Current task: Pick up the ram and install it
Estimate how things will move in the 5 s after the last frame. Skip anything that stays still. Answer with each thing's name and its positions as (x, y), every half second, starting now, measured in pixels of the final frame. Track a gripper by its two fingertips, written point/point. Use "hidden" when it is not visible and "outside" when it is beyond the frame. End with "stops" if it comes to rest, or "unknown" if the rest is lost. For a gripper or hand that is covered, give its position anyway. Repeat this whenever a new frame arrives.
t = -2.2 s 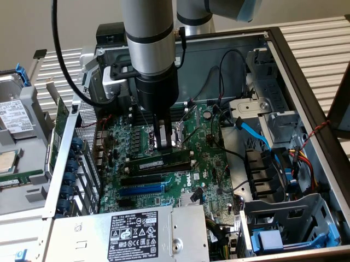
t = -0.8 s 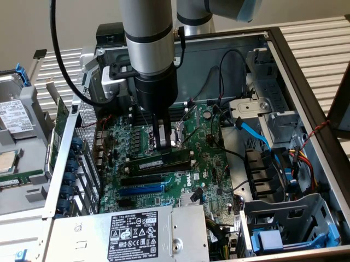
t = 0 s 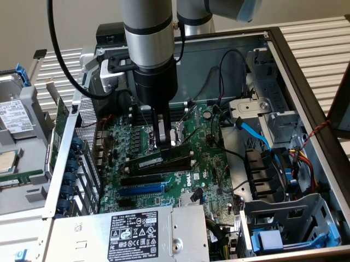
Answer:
green RAM stick: (157, 158) (157, 156) (156, 153) (155, 150) (154, 148) (153, 147) (154, 147) (156, 147) (158, 147) stops
black two-finger gripper: (166, 159)/(165, 156) (165, 156)/(164, 154) (164, 154)/(163, 151) (163, 151)/(162, 149) (162, 150)/(161, 147) (162, 150)/(162, 147) (163, 150)/(163, 147) (166, 150)/(165, 148) (168, 151)/(167, 148) stops

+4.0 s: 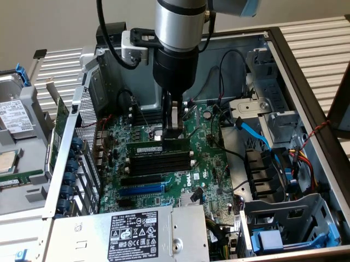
green RAM stick: (158, 147) (158, 148) (159, 149) (159, 150) (159, 151) (159, 152) (159, 153) (159, 153) stops
black two-finger gripper: (168, 151)/(167, 148) (168, 152)/(167, 149) (168, 153)/(168, 150) (168, 154)/(168, 152) (168, 155)/(168, 152) (168, 156)/(168, 153) stops

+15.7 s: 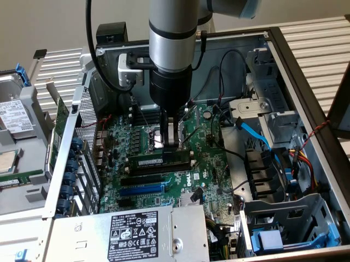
black two-finger gripper: (168, 162)/(167, 159) (168, 162)/(167, 159) (168, 162)/(167, 159) (168, 162)/(167, 159) (168, 163)/(167, 160) (168, 163)/(167, 160) (168, 163)/(167, 160) (168, 163)/(167, 160) (168, 164)/(167, 159) (168, 166)/(167, 157) (167, 164)/(166, 152)

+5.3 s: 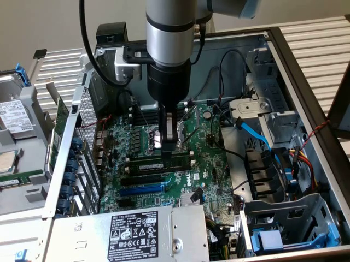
black two-finger gripper: (167, 160)/(166, 148) (166, 158)/(165, 146) (165, 156)/(164, 144) (164, 156)/(163, 144) (163, 156)/(162, 144) (163, 156)/(162, 144) (162, 156)/(161, 144) (161, 155)/(160, 145) (161, 154)/(160, 146) (160, 152)/(159, 147) (159, 151)/(159, 148)

